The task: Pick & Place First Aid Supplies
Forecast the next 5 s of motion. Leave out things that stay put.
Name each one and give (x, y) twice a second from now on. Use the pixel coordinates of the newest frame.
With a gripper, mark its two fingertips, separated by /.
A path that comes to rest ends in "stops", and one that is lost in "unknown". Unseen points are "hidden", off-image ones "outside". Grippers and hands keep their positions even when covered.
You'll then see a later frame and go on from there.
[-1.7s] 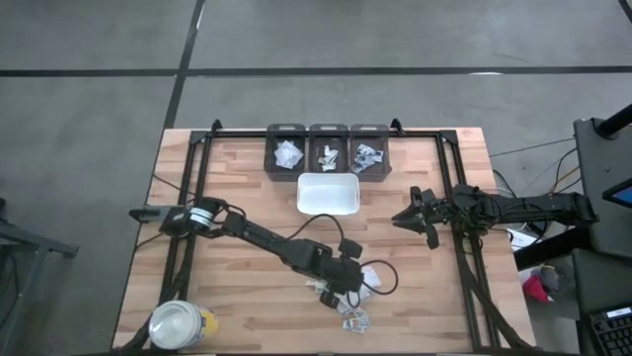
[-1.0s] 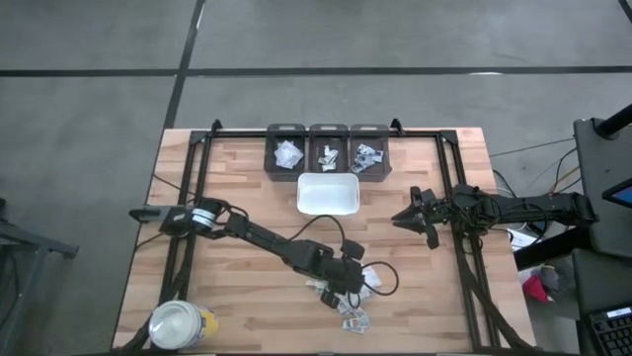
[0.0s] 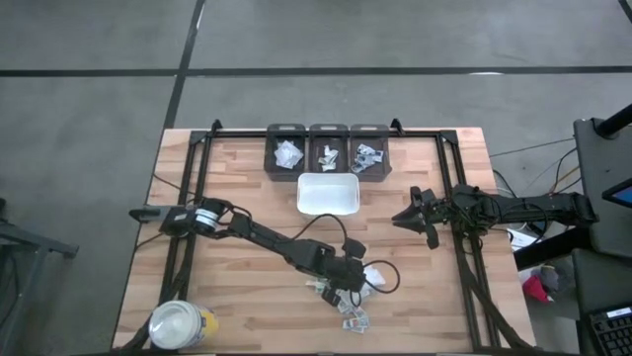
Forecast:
striped white packet: (354, 283) (356, 273) (359, 263) (361, 253) (338, 205) (314, 157) (298, 121) (296, 122) (291, 128) (289, 137) (290, 145)
robot's left gripper: (359, 275)/(357, 280) (358, 277)/(358, 278) (363, 274)/(363, 274) (355, 251)/(355, 251) (324, 202)/(324, 202) (297, 141)/(297, 141) (286, 109)/(286, 109) (297, 125)/(297, 125) (289, 134)/(289, 134) (286, 146)/(286, 146) (292, 153)/(292, 153)

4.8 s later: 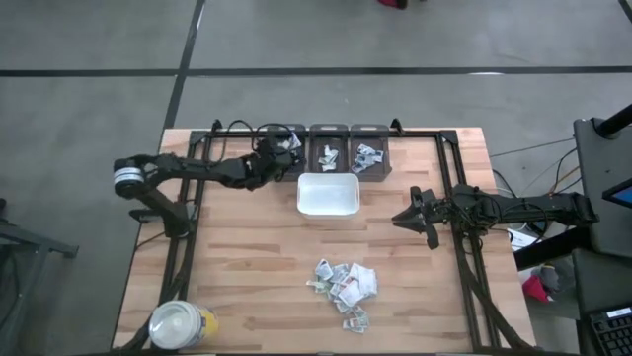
striped white packet: (290, 143) (289, 146) (287, 149) (286, 153) (283, 159) (279, 165) stops
robot's left gripper: (294, 153)/(294, 153) (287, 156)/(287, 156) (289, 158)/(289, 158) (286, 158)/(289, 157) (280, 153)/(286, 152) (295, 185)/(300, 187) (315, 241)/(318, 245) (315, 254)/(318, 260) (312, 255)/(315, 261) stops

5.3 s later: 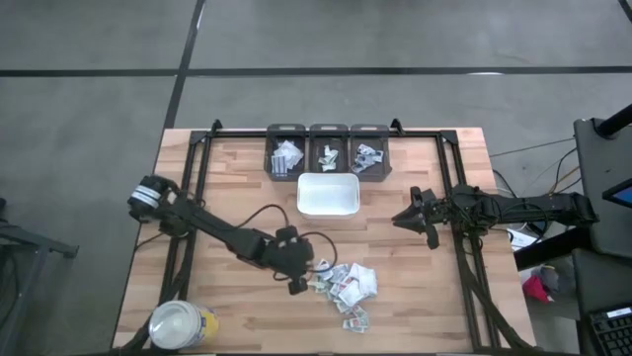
robot's left gripper: (311, 258)/(312, 265) (322, 262)/(325, 268) (314, 268)/(313, 276) (317, 267)/(314, 274) (317, 270)/(314, 277) (319, 266)/(316, 272) (318, 262)/(315, 269) (322, 256)/(321, 264) (322, 255)/(321, 262) (321, 259)/(321, 263) (320, 255)/(320, 255)

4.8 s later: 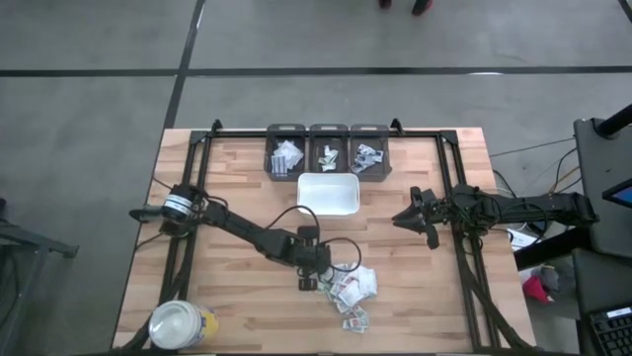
small blue and white packet: hidden hidden (361, 255) (367, 249) (372, 242) (370, 238) (368, 235) (370, 228) stops
robot's left gripper: (322, 261)/(322, 261) (323, 250)/(323, 250) (350, 259)/(350, 259) (369, 256)/(369, 256) (375, 232)/(375, 232) (373, 227)/(373, 227) (366, 236)/(366, 236) (367, 230)/(367, 230) stops
robot's right gripper: (393, 224)/(392, 220) (393, 224)/(392, 220) (393, 222)/(392, 218) (403, 216)/(400, 213) (402, 218)/(396, 208) (384, 217)/(379, 202) (379, 223)/(375, 208) (378, 231)/(373, 217) (375, 233)/(369, 220) (373, 229)/(371, 224) (372, 226)/(372, 226)

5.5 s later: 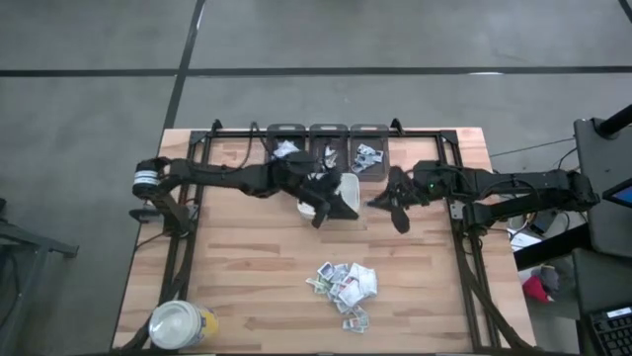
small blue and white packet: (365, 204) (373, 156) hidden hidden hidden hidden (376, 167) stops
robot's left gripper: (357, 217)/(357, 217) (318, 172)/(318, 172) (303, 165)/(303, 165) (285, 157)/(285, 157) (281, 161)/(281, 161) (281, 163)/(281, 163) (282, 165)/(282, 165) (287, 180)/(287, 180) (292, 209)/(292, 209) (292, 216)/(292, 216) (277, 216)/(277, 216)
robot's right gripper: (368, 203)/(368, 203) (374, 162)/(374, 162) (370, 156)/(370, 156) (367, 158)/(367, 158) (367, 158)/(368, 156) (369, 161)/(374, 155) (377, 154)/(381, 148) (389, 182)/(390, 175) (385, 229)/(384, 222) (379, 260)/(378, 254) (367, 264)/(366, 258)

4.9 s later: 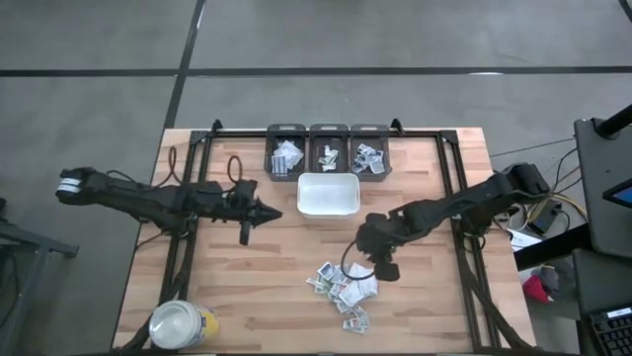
large white packet: (365, 282) (365, 282) (365, 282) (365, 282) (365, 282) (363, 282) (362, 282) (354, 263) (326, 226) (309, 223) (298, 219)
robot's right gripper: (368, 262)/(367, 256) (369, 273)/(369, 268) (368, 274)/(368, 267) (370, 272)/(371, 266) (371, 267)/(372, 261) (374, 265)/(374, 264) (375, 270)/(375, 270) (369, 256)/(369, 256) (338, 214)/(338, 214) (318, 209)/(318, 209) (311, 203)/(311, 203)

